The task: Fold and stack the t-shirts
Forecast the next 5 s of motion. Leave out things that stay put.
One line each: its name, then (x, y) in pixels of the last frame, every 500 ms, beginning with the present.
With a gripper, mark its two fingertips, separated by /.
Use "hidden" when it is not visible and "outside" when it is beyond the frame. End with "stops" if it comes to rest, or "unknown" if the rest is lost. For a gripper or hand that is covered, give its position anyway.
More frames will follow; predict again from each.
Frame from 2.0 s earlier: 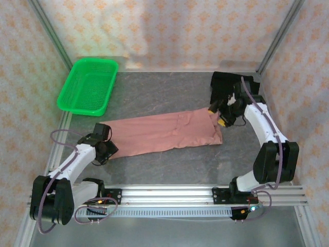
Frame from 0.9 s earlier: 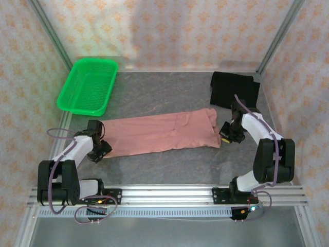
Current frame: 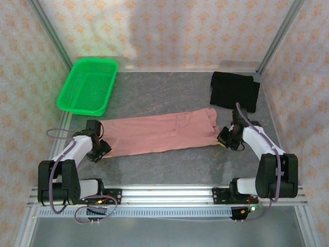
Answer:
pink t-shirt: (160, 133) (162, 134) (164, 136) (164, 137) (164, 137) (164, 137) (164, 137) (157, 127) (150, 118) (150, 115) (152, 115)
robot's left gripper: (99, 158)/(106, 152) (99, 157)/(105, 151) (100, 156)/(108, 149) (95, 149)/(106, 138) (95, 157)/(106, 146) (109, 138)/(122, 131) (116, 136)/(126, 133) (109, 141)/(118, 136) (107, 143)/(118, 135) (111, 143)/(123, 137) (121, 154)/(133, 150)
robot's right gripper: (220, 143)/(220, 143) (228, 142)/(228, 142) (232, 145)/(238, 150) (224, 143)/(232, 150) (222, 143)/(231, 152) (210, 139)/(220, 149) (204, 139)/(212, 148) (199, 120)/(207, 128) (182, 84)/(189, 91) (173, 82)/(181, 90) (197, 84)/(209, 93)

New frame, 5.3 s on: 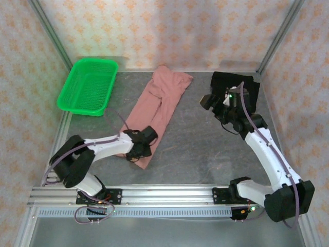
pink t-shirt: (153, 114) (159, 118) (165, 123) (169, 125) stops
robot's left gripper: (133, 156)/(146, 153) (171, 167)/(184, 165) (161, 161)/(176, 158) (137, 172)/(149, 168) (137, 173)/(148, 168) (138, 172)/(148, 168) (146, 168)/(156, 164) (145, 170)/(155, 167) (148, 171)/(157, 169) (156, 167)/(158, 167) (155, 168)/(156, 168)
robot's right gripper: (203, 101)/(214, 111) (215, 117)/(228, 128) (213, 135)/(224, 148) (193, 161)/(201, 168) (188, 168)/(196, 172) (185, 168)/(193, 171) (187, 167)/(194, 170) (187, 167)/(194, 170) (187, 167)/(194, 171) (186, 171)/(193, 174) (187, 171)/(193, 173)

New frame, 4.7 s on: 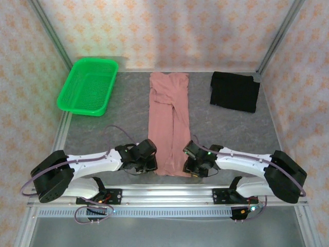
pink t-shirt: (169, 125) (169, 125) (169, 125) (168, 128) (169, 131) (169, 126) (169, 119) (169, 114) stops
robot's left gripper: (155, 168)/(156, 168) (154, 168)/(155, 168) (152, 168)/(152, 168) (150, 173)/(150, 173) (149, 177)/(149, 177) (152, 155)/(152, 155) (155, 133)/(155, 133) (155, 126)/(155, 126) (152, 121)/(152, 121) (155, 119)/(155, 119) (154, 119)/(154, 119)
robot's right gripper: (186, 171)/(193, 174) (188, 172)/(192, 173) (183, 166)/(183, 166) (191, 172)/(191, 172) (193, 178)/(193, 178) (189, 152)/(189, 152) (193, 131)/(193, 131) (189, 119)/(189, 119) (187, 116)/(187, 116) stops

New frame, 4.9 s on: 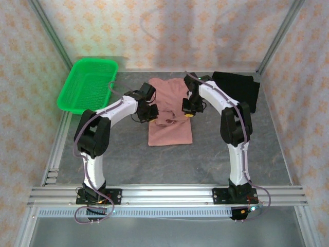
robot's left gripper: (154, 118)/(155, 118) (152, 117)/(158, 114) (142, 115)/(149, 111) (155, 134)/(155, 134) (163, 122)/(164, 122) (160, 104)/(164, 102) (142, 129)/(152, 123) (146, 143)/(155, 137) (148, 147)/(156, 141) (150, 146)/(154, 144) (153, 144)/(153, 143)
robot's right gripper: (188, 116)/(188, 116) (185, 113)/(190, 114) (192, 111)/(194, 112) (185, 121)/(185, 121) (181, 115)/(181, 115) (186, 119)/(189, 121) (191, 133)/(200, 139) (187, 134)/(195, 142) (186, 135)/(193, 142) (186, 138)/(190, 142) (190, 141)/(190, 141)

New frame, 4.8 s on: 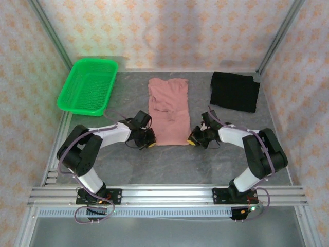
pink t-shirt: (169, 112) (171, 122) (172, 132) (174, 143) (174, 138) (175, 133) (175, 129) stops
robot's left gripper: (154, 143)/(154, 143) (151, 155)/(151, 155) (150, 168)/(150, 168) (147, 170)/(147, 170) (147, 153)/(147, 153) (151, 134)/(152, 133) (155, 122)/(155, 122) (157, 115)/(157, 115) (158, 115)/(160, 114) (151, 96)/(160, 91) (159, 117)/(161, 116)
robot's right gripper: (189, 141)/(189, 141) (191, 154)/(191, 154) (195, 171)/(195, 171) (196, 171)/(196, 171) (196, 153)/(196, 153) (198, 134)/(198, 134) (199, 123)/(199, 123) (197, 119)/(197, 119) (194, 115)/(196, 116) (199, 100)/(206, 104) (194, 119)/(194, 119)

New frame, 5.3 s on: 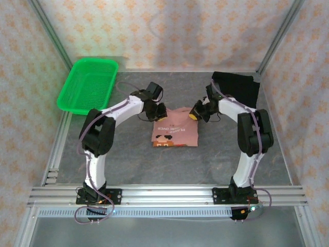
pink t-shirt: (176, 128) (176, 127) (176, 126) (176, 125) (177, 123) (190, 105) (205, 93) (216, 88) (224, 85) (228, 85) (230, 86)
robot's left gripper: (163, 118)/(165, 117) (156, 107)/(163, 103) (129, 94)/(146, 87) (105, 119)/(124, 114) (96, 130)/(116, 124) (96, 132)/(116, 126) (96, 133)/(116, 128) (96, 133)/(116, 128) (94, 132)/(115, 128) (90, 135)/(112, 130) (88, 136)/(109, 131)
robot's right gripper: (190, 116)/(191, 116) (190, 107)/(196, 113) (194, 114)/(207, 120) (187, 124)/(199, 127) (189, 124)/(190, 124) (198, 98)/(198, 98) (210, 76)/(211, 76) (224, 74)/(224, 74) (235, 72)/(235, 72) (243, 81)/(243, 81) (246, 78)/(256, 87)

